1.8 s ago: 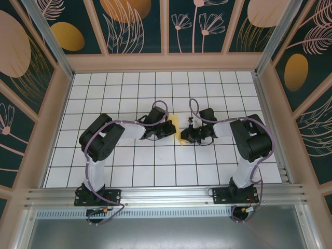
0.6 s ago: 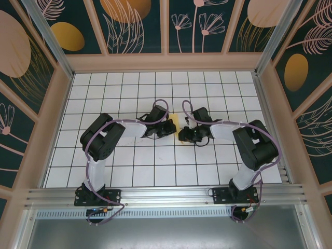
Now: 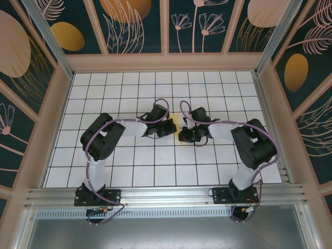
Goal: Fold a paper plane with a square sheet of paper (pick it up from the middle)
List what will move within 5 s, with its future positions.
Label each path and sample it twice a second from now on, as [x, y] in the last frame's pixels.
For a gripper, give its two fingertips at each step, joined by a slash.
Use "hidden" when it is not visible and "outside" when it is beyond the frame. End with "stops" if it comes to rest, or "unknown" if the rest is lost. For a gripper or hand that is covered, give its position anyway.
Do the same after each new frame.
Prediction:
robot's right gripper: [179, 139]/[179, 139] [180, 138]/[181, 138] [181, 139]/[181, 139] [182, 139]/[182, 139] [182, 136]/[183, 136] [183, 135]/[185, 136] [180, 135]/[181, 135] [181, 139]/[182, 139] [182, 140]/[182, 140] [181, 139]/[181, 139] [185, 146]/[185, 146]

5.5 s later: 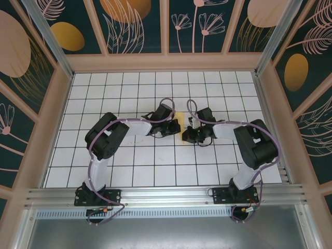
robot's left gripper: [179, 130]/[179, 130] [179, 129]/[180, 129] [180, 132]/[181, 132] [180, 133]/[180, 133] [177, 120]/[178, 120] [176, 120]/[176, 120] [175, 115]/[175, 115] [174, 115]/[175, 115] [167, 106]/[168, 106] [157, 103]/[161, 102] [159, 116]/[167, 114]
robot's right gripper: [182, 139]/[182, 139] [182, 140]/[182, 140] [182, 140]/[182, 140] [182, 140]/[182, 140] [182, 140]/[182, 140] [182, 140]/[182, 140] [182, 141]/[182, 141] [182, 141]/[182, 141] [182, 141]/[182, 141] [182, 136]/[183, 137] [192, 112]/[199, 114]

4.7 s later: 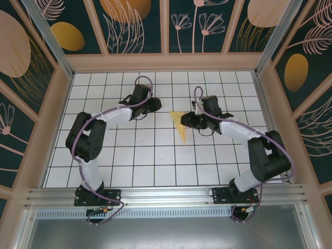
yellow folded paper plane: [181, 123] [181, 123] [181, 123] [180, 123] [177, 123] [175, 123] [175, 126] [175, 128] [175, 128] [176, 128] [178, 127]
robot's left gripper: [154, 106]/[159, 104] [166, 119]/[176, 117] [174, 122]/[185, 121] [171, 123]/[177, 122] [171, 122]/[171, 121] [168, 120]/[169, 120] [170, 124]/[170, 124] [170, 125]/[170, 125] [170, 126]/[171, 126] [171, 126]/[171, 126] [159, 123]/[167, 119]
robot's right gripper: [181, 122]/[185, 123] [199, 112]/[208, 116] [204, 116]/[213, 121] [204, 116]/[213, 121] [204, 116]/[213, 120] [189, 119]/[195, 121] [178, 127]/[182, 128] [175, 131]/[181, 133] [173, 132]/[179, 135] [174, 134]/[177, 135] [180, 132]/[180, 132]

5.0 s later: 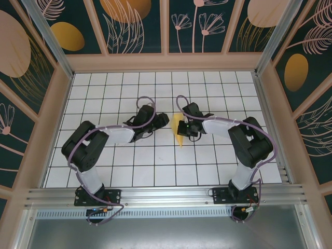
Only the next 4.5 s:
yellow folded paper plane: [178, 127] [178, 126] [176, 122] [173, 106] [173, 104] stops
robot's left gripper: [159, 123]/[167, 119] [143, 123]/[157, 116] [139, 125]/[154, 118] [126, 125]/[141, 116] [125, 126]/[140, 117] [124, 118]/[140, 109] [91, 113]/[108, 103] [81, 125]/[99, 117] [87, 114]/[106, 110] [86, 115]/[104, 111]
robot's right gripper: [180, 132]/[180, 132] [179, 131]/[181, 131] [178, 129]/[179, 129] [174, 109]/[174, 109] [174, 107]/[175, 107] [169, 97]/[179, 97] [216, 88]/[234, 94] [235, 113]/[251, 121] [230, 110]/[247, 116] [227, 112]/[244, 115]

